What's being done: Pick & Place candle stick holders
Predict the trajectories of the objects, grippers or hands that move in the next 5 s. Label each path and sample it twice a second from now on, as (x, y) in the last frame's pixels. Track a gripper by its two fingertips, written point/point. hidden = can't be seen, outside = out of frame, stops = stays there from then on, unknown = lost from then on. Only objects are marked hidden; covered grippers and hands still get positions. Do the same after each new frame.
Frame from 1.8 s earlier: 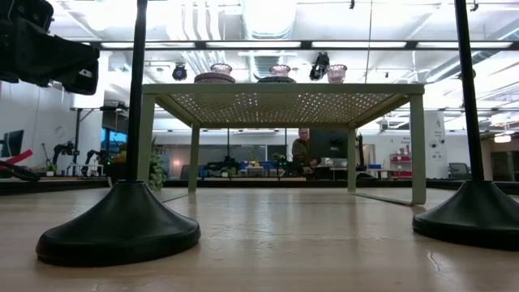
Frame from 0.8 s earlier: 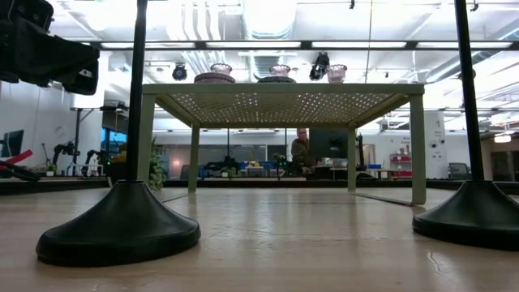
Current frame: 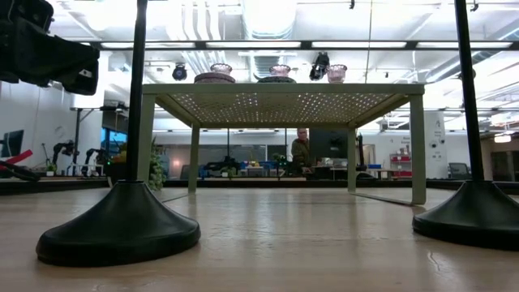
speckled round coaster: hidden hidden hidden hidden (493, 18) (397, 18) (356, 56) (346, 75) stops
robot's right gripper: outside outside outside outside outside/(475, 29) (391, 8)/(378, 29) (354, 51)/(346, 67) (347, 83)/(341, 92) (345, 89)/(341, 96) (349, 86)/(345, 94) (350, 59)/(345, 72)

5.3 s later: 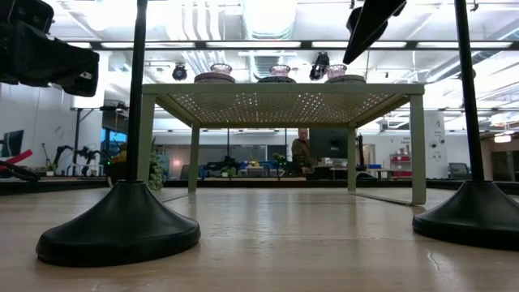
robot's right gripper: (356, 44)/(348, 61) (379, 57)/(373, 63) (376, 77)/(376, 77) (366, 82)/(366, 82) (374, 74)/(374, 75) outside outside outside outside outside outside

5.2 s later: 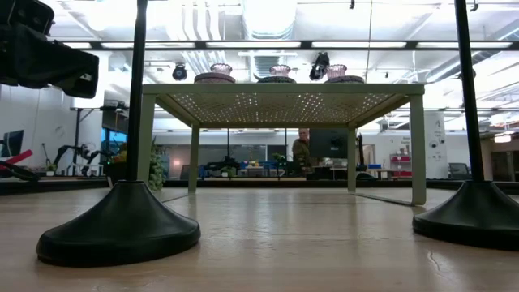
black candlestick holder: hidden hidden hidden (515, 61) (441, 42) (389, 35) (370, 41) (366, 42) (360, 43) stops

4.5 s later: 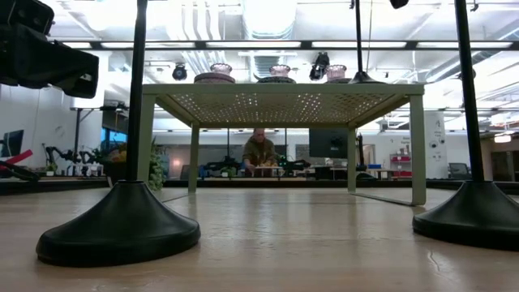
black candlestick holder: (473, 130) (473, 130) (473, 130) (473, 130) (473, 130) (471, 129) (466, 127) (452, 117) (392, 85) (322, 58) (288, 47)
robot's right gripper: outside outside outside outside/(402, 2) outside (490, 18)/(448, 50) outside/(434, 22) outside outside outside outside

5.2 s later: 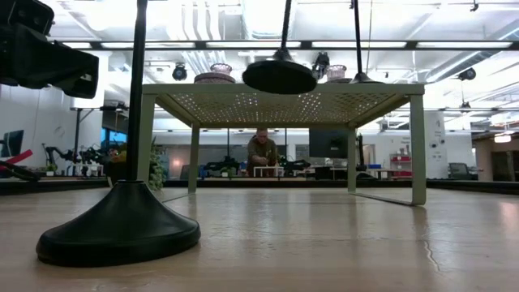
black candlestick holder: (283, 47) (279, 35) (281, 42) stops

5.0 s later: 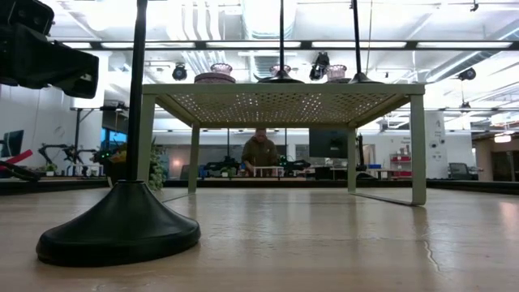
black candlestick holder: (132, 138) (132, 138) (132, 138) (132, 138) (132, 138) (132, 138) (132, 138) (133, 137) (141, 132) (161, 116) (183, 79)
robot's left gripper: (93, 68)/(90, 67) (93, 68)/(90, 67) (95, 52)/(92, 50) (99, 34)/(96, 31) (117, 27)/(104, 7) (91, 16)/outside (133, 34)/outside (159, 36)/outside (158, 24)/(149, 10) (162, 17)/(160, 15) outside

